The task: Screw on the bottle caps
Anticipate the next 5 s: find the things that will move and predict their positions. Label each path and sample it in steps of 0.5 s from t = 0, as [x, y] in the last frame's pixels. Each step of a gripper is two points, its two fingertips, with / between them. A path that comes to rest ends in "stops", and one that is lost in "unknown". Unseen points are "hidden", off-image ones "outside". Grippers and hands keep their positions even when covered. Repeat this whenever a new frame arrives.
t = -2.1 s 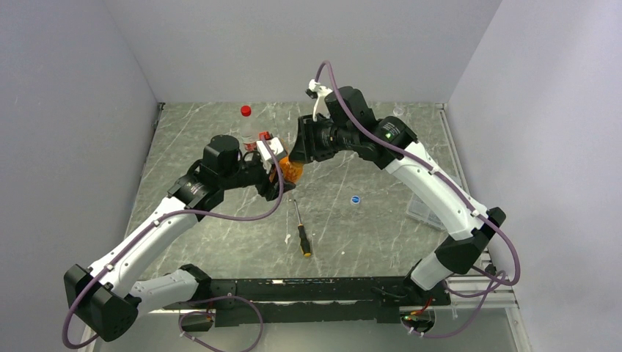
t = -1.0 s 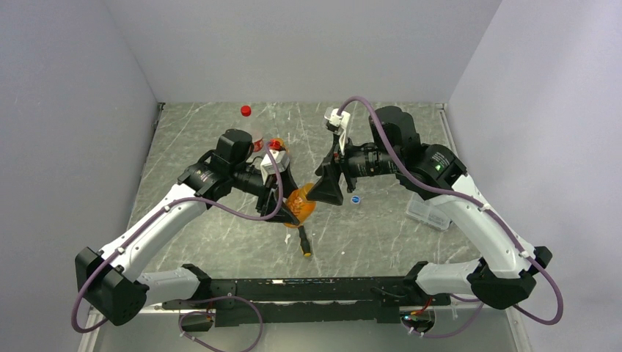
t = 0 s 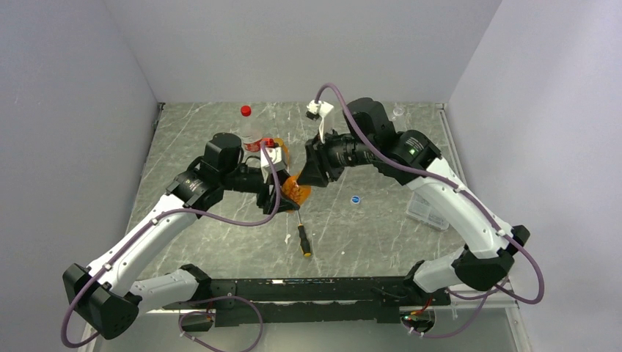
orange juice bottle: [296, 190] [294, 176] [292, 173] [290, 170] [307, 157] stops
robot's left gripper: [297, 186]/[299, 205] [288, 170]/[296, 189] [286, 167]/[294, 186] [285, 166]/[295, 186] [253, 155]/[277, 172] [231, 157]/[260, 169] [231, 157]/[260, 169] [232, 158]/[261, 170] [232, 159]/[261, 170] [237, 156]/[266, 167] [241, 156]/[269, 168]
robot's right gripper: [298, 180]/[305, 172] [288, 164]/[305, 160] [290, 165]/[306, 162] [291, 163]/[303, 161] [308, 148]/[320, 147] [303, 151]/[314, 149] [301, 152]/[312, 149] [297, 156]/[312, 152] [292, 151]/[316, 145] [354, 100]/[385, 103] [389, 99]/[411, 102]

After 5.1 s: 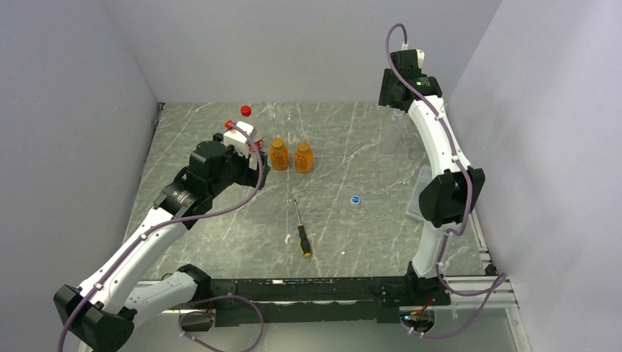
clear unlabelled plastic bottle: [394, 131] [394, 131] [394, 131] [383, 135] [344, 151] [320, 161] [318, 161] [307, 157] [282, 150] [283, 158] [283, 158]
robot's left gripper: [241, 155]/[269, 168] [243, 156]/[270, 169] [243, 156]/[271, 169] [258, 154]/[282, 168] [286, 138]/[305, 162] [310, 151]/[324, 180] [311, 156]/[320, 173] [300, 154]/[309, 166] [275, 157]/[285, 168] [275, 165]/[284, 176] [275, 165]/[284, 177]
robot's right gripper: [389, 103]/[410, 106] [394, 108]/[409, 111] [394, 112]/[403, 113] [386, 114]/[395, 116] [348, 139]/[357, 139] [329, 146]/[337, 145] [327, 144]/[335, 144] [330, 139]/[358, 138] [346, 187]/[371, 188] [348, 197]/[363, 198] [349, 200]/[361, 200]

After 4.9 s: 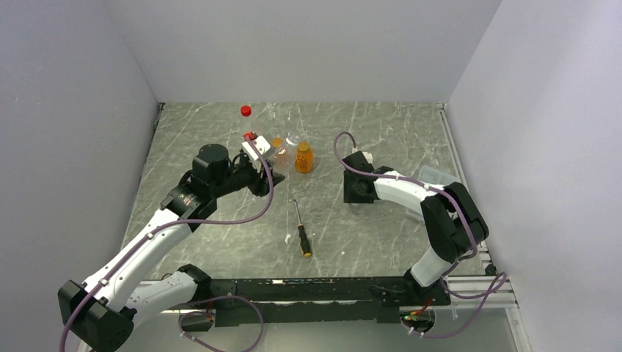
clear unlabelled plastic bottle: [283, 158] [284, 160] [290, 173] [296, 186] [297, 190] [294, 196] [290, 202] [284, 196] [280, 187] [284, 179] [292, 198]
blue and white bottle cap: hidden hidden hidden hidden [327, 173] [319, 181] [313, 186] [307, 182] [301, 171] [297, 162] [314, 180]
robot's left gripper: [275, 165]/[284, 177] [275, 166]/[284, 178] [287, 180]/[293, 193] [297, 197]/[298, 211] [298, 199]/[298, 212] [297, 202]/[296, 215] [293, 208]/[293, 221] [285, 196]/[288, 210] [279, 186]/[285, 200] [284, 175]/[291, 189] [297, 197]/[300, 212]
robot's right gripper: [349, 200]/[361, 200] [351, 199]/[360, 199] [345, 188]/[353, 188] [335, 168]/[339, 166] [322, 176]/[323, 174] [319, 181]/[321, 178] [314, 189]/[316, 185] [305, 179]/[309, 177] [301, 168]/[307, 171] [296, 158]/[319, 165] [325, 170]/[341, 152]

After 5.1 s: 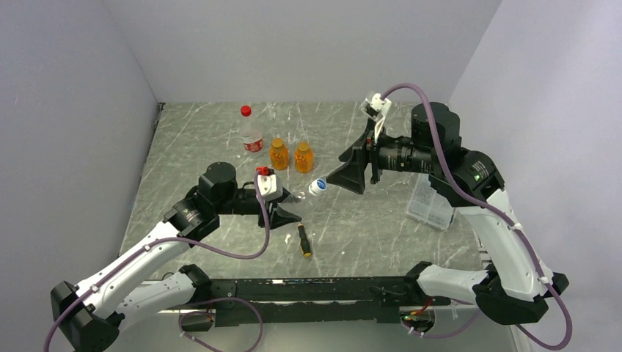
clear unlabelled plastic bottle: [294, 202] [294, 203] [294, 203] [294, 203] [292, 205] [288, 207] [284, 203] [281, 194] [283, 190] [287, 186] [289, 184]
blue and white bottle cap: [319, 185] [318, 185] [317, 185] [316, 186] [313, 188] [309, 193] [305, 188] [300, 178] [301, 173] [304, 167] [305, 165]
robot's left gripper: [300, 203]/[301, 218] [301, 207]/[301, 222] [301, 207]/[301, 222] [300, 206]/[300, 221] [299, 207]/[299, 222] [294, 212]/[294, 226] [288, 203]/[291, 217] [283, 191]/[288, 205] [289, 185]/[294, 198] [296, 187]/[301, 199] [296, 186]/[301, 199]
robot's right gripper: [327, 177]/[339, 157] [321, 194]/[328, 175] [316, 190]/[320, 178] [315, 189]/[318, 180] [313, 189]/[317, 181] [311, 196]/[315, 188] [304, 188]/[309, 182] [301, 177]/[308, 173] [316, 169]/[339, 158] [304, 161]/[321, 154] [301, 157]/[314, 153]

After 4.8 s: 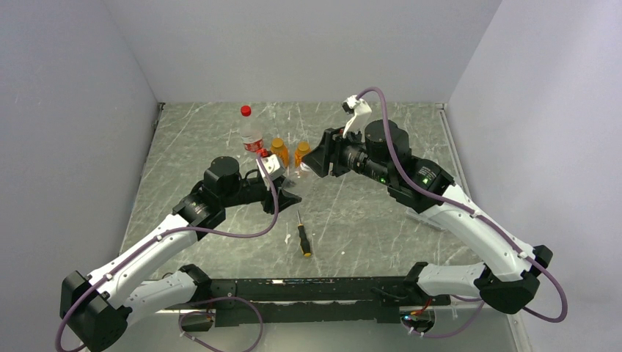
clear unlabelled plastic bottle: [289, 184] [288, 184] [288, 185] [288, 185] [288, 192] [290, 204] [291, 208] [284, 183] [279, 179] [278, 178] [280, 183]
blue and white bottle cap: [305, 164] [305, 165] [304, 166] [303, 166] [302, 173] [302, 179] [303, 177] [300, 163] [294, 162] stops
robot's left gripper: [296, 186]/[301, 199] [295, 187]/[301, 199] [295, 187]/[300, 199] [295, 187]/[300, 199] [297, 193]/[301, 205] [302, 208]/[300, 222] [303, 211]/[300, 225] [289, 183]/[295, 196] [281, 175]/[288, 187] stops
robot's right gripper: [304, 157]/[318, 152] [301, 157]/[313, 154] [301, 158]/[312, 155] [302, 160]/[309, 158] [299, 165]/[306, 161] [297, 182]/[300, 173] [295, 195]/[298, 173] [300, 152]/[326, 138] [292, 158]/[310, 154] [293, 160]/[303, 158] [294, 162]/[303, 159]

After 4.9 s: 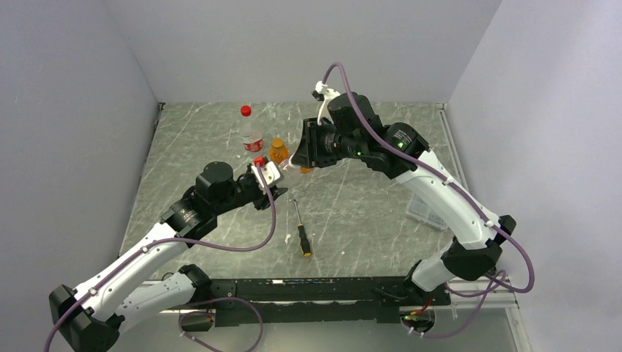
clear unlabelled plastic bottle: [278, 178] [285, 199] [291, 217] [289, 212] [278, 190] [276, 185] [286, 207] [293, 223] [290, 220] [281, 197] [273, 179]
blue and white bottle cap: [294, 161] [300, 176] [305, 189] [302, 185] [294, 170] [291, 166] [300, 185] [306, 198] [305, 196] [296, 177] hidden
robot's left gripper: [280, 176]/[287, 189] [290, 194]/[294, 208] [299, 215]/[298, 229] [299, 216]/[297, 230] [283, 189]/[289, 201] [277, 182]/[285, 193] [291, 200]/[294, 213] [300, 223]/[297, 236] [299, 224]/[297, 237] [291, 199]/[294, 212] [275, 180]/[283, 190]
robot's right gripper: [294, 160]/[303, 158] [302, 176]/[309, 171] [305, 192]/[308, 183] [303, 193]/[305, 183] [293, 169]/[299, 164] [287, 161]/[301, 158] [307, 174]/[329, 151] [303, 202]/[309, 179] [303, 203]/[306, 190] [296, 180]/[300, 174] [287, 156]/[295, 155]

